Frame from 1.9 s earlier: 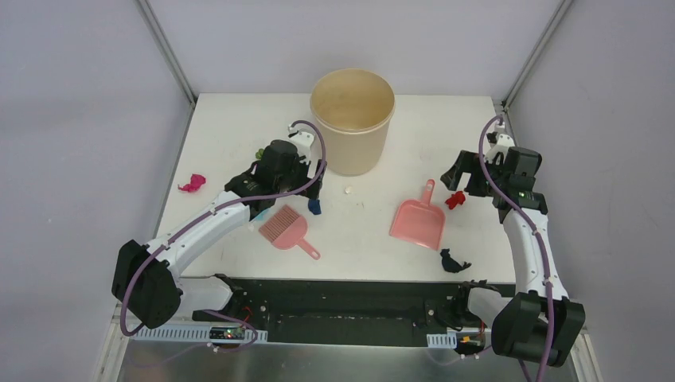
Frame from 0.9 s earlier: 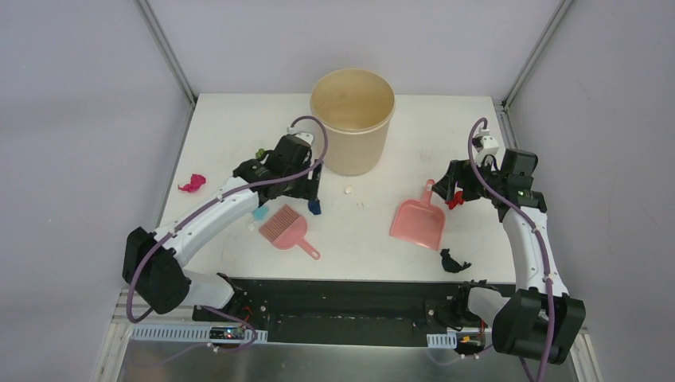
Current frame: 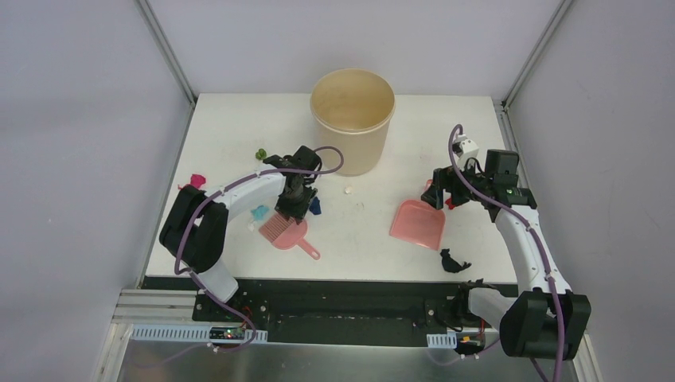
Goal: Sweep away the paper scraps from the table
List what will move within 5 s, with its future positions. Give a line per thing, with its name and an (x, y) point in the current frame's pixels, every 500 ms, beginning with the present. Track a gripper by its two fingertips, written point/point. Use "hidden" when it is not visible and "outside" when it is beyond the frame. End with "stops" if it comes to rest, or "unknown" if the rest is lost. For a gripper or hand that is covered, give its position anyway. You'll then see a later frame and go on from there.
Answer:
pink hand brush: (288, 231) (288, 231) (292, 233) (295, 232) (295, 232) (300, 231) (312, 228) (324, 227) (347, 220) (353, 217) (360, 223)
robot's left gripper: (290, 217)/(299, 221) (289, 215)/(298, 220) (297, 221)/(298, 222) (312, 210)/(313, 211) (290, 211)/(305, 212) (294, 216)/(296, 215) (301, 207)/(302, 207) (316, 208)/(317, 207) (337, 205)/(337, 205) (340, 203)/(340, 202) (340, 211)/(343, 201)
robot's right gripper: (422, 196)/(444, 188) (421, 198)/(443, 189) (421, 199)/(443, 190) (419, 201)/(440, 192) (418, 201)/(439, 193) (415, 203)/(436, 193) (412, 206)/(432, 195) (389, 208)/(403, 195) (357, 223)/(370, 202) (367, 239)/(379, 219) (381, 232)/(381, 231)

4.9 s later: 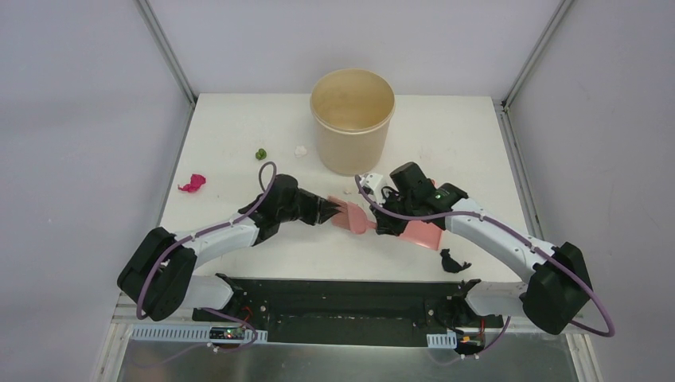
pink hand brush: (358, 218) (368, 240) (364, 262) (364, 261) (365, 254) (370, 243) (373, 236) (374, 236) (375, 233) (403, 218) (452, 193)
robot's left gripper: (340, 208)/(341, 203) (332, 211)/(348, 212) (346, 221)/(353, 238) (355, 226)/(358, 246) (364, 245)/(365, 247) (367, 226)/(367, 227) (371, 223)/(371, 224) (370, 223)/(370, 224) (370, 223)/(370, 224) (367, 209)/(372, 219) (411, 190)/(428, 201)
robot's right gripper: (378, 230)/(378, 230) (395, 248)/(395, 248) (395, 265)/(395, 264) (394, 261)/(394, 261) (394, 257)/(394, 256) (392, 234)/(393, 223) (391, 230)/(391, 225) (397, 227)/(397, 223) (397, 225)/(397, 224) (446, 185)/(446, 185) (514, 183)/(515, 183)

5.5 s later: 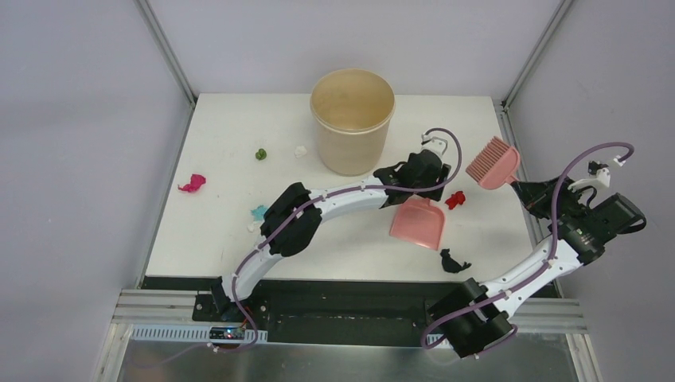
pink dustpan: (419, 219) (394, 223) (366, 228) (366, 228) (366, 228) (384, 227) (393, 226) (392, 226) (393, 230) stops
robot's left gripper: (423, 181)/(441, 188) (420, 184)/(434, 188) (363, 201)/(377, 202) (344, 198)/(362, 204) (335, 227)/(357, 237) (386, 250)/(407, 261) (373, 213)/(392, 232) (380, 188)/(386, 213) (361, 207)/(366, 225) (357, 237)/(358, 259) (362, 207)/(364, 233)

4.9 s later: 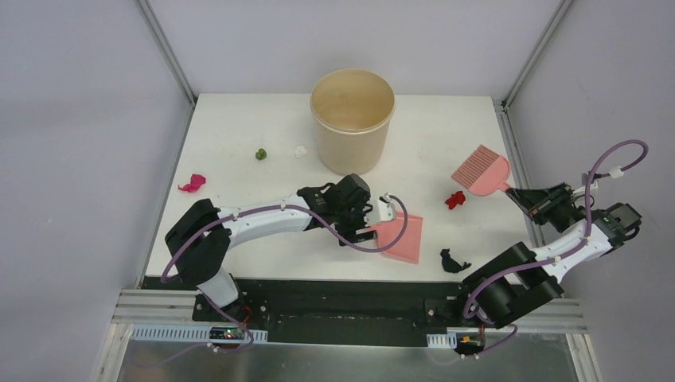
pink hand brush: (488, 175) (488, 176) (488, 178) (491, 174) (463, 211) (450, 242) (442, 211) (475, 194) (473, 208) (445, 217) (431, 208)
pink dustpan: (393, 235) (393, 235) (394, 236) (387, 241) (376, 246) (371, 246) (370, 246) (374, 253) (383, 259) (396, 259) (402, 255)
black paper scrap: (454, 262) (454, 262) (454, 262) (454, 262) (454, 262) (454, 263) (446, 248) (443, 242) (444, 242) (445, 242) hidden
robot's left gripper: (355, 212)/(358, 238) (362, 218)/(362, 236) (362, 225)/(362, 233) (353, 240)/(355, 248) (340, 247)/(343, 254) (332, 247)/(335, 254) (332, 247)/(335, 254) (334, 251)/(337, 258) (349, 257)/(351, 264) (362, 255)/(364, 263) (357, 254)/(360, 263)
robot's right gripper: (509, 189)/(509, 190) (509, 190)/(509, 190) (508, 191)/(508, 192) (507, 179)/(508, 179) (466, 212)/(467, 211) (457, 236)/(457, 236) (450, 202)/(451, 202) (481, 176)/(482, 175) (486, 209)/(487, 209) (449, 214)/(450, 214) (439, 207)/(440, 207)

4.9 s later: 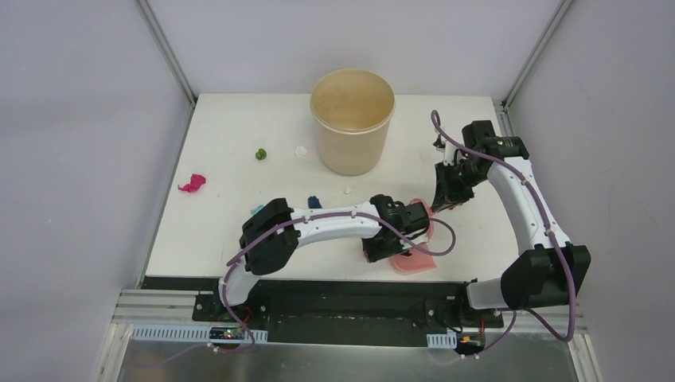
pink hand brush: (425, 213) (448, 193) (474, 186) (473, 184) (458, 188) (444, 192) (429, 194) (391, 187) (345, 182) (306, 179) (320, 190)
pink dustpan: (405, 255) (394, 254) (394, 257) (391, 259) (394, 254) (398, 247) (396, 239) (340, 218) (294, 220) (274, 226) (275, 224)
black paper scrap: hidden (410, 228) (415, 236) (419, 240) (415, 243) (408, 245) (397, 246) (346, 231) (305, 235) (287, 241) (288, 239)
robot's left gripper: (367, 253)/(369, 260) (351, 249)/(359, 272) (357, 257)/(359, 265) (355, 258)/(358, 266) (365, 257)/(369, 264) (363, 255)/(366, 263) (359, 248)/(363, 254) (314, 236)/(321, 242) (258, 261)/(266, 265) (250, 262)/(258, 265) (248, 260)/(257, 263)
robot's right gripper: (435, 209)/(436, 209) (457, 186)/(458, 186) (485, 180)/(486, 180) (478, 177)/(480, 177) (440, 210)/(440, 209) (435, 208)/(436, 207) (446, 185)/(447, 185) (417, 171)/(417, 170) (349, 179)/(349, 178) (318, 172)/(319, 172) (335, 183)/(335, 183)

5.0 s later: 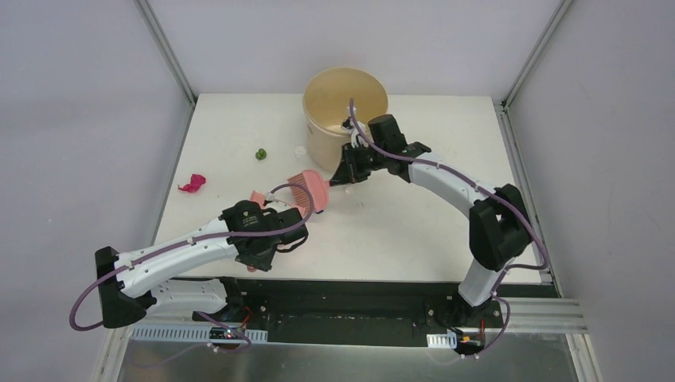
pink hand brush: (316, 190) (373, 192) (351, 194) (339, 197) (332, 201) (356, 205) hidden (369, 209) (406, 187) (384, 204) (382, 217)
pink dustpan: (274, 225) (285, 221) (281, 222) (280, 224) (281, 226) (283, 229) (283, 230) (290, 235) (320, 260) (343, 264) (351, 257)
black paper scrap: (287, 240) (297, 234) (292, 236) (290, 238) (291, 240) (291, 241) (291, 242) (297, 245) (324, 265) (350, 267) (354, 262)
dark blue paper scrap: (314, 205) (314, 205) (316, 205) (316, 206) (317, 208) (354, 228) (354, 228) (353, 229) (354, 228) hidden hidden
robot's left gripper: (248, 260)/(257, 263) (257, 254)/(265, 259) (255, 257)/(264, 260) (254, 261)/(262, 264) (255, 263)/(263, 267) (255, 265)/(264, 269) (257, 266)/(266, 270) (260, 269)/(269, 273) (281, 277)/(287, 283) (304, 276)/(309, 283) (314, 272)/(318, 279)
robot's right gripper: (332, 183)/(332, 183) (387, 186)/(388, 186) (366, 190)/(367, 190) (339, 181)/(339, 180) (336, 202)/(337, 201) (366, 203)/(366, 202) (357, 180)/(357, 179) (385, 211)/(384, 210) (410, 186)/(411, 186) (389, 202)/(389, 202) (376, 217)/(377, 216)

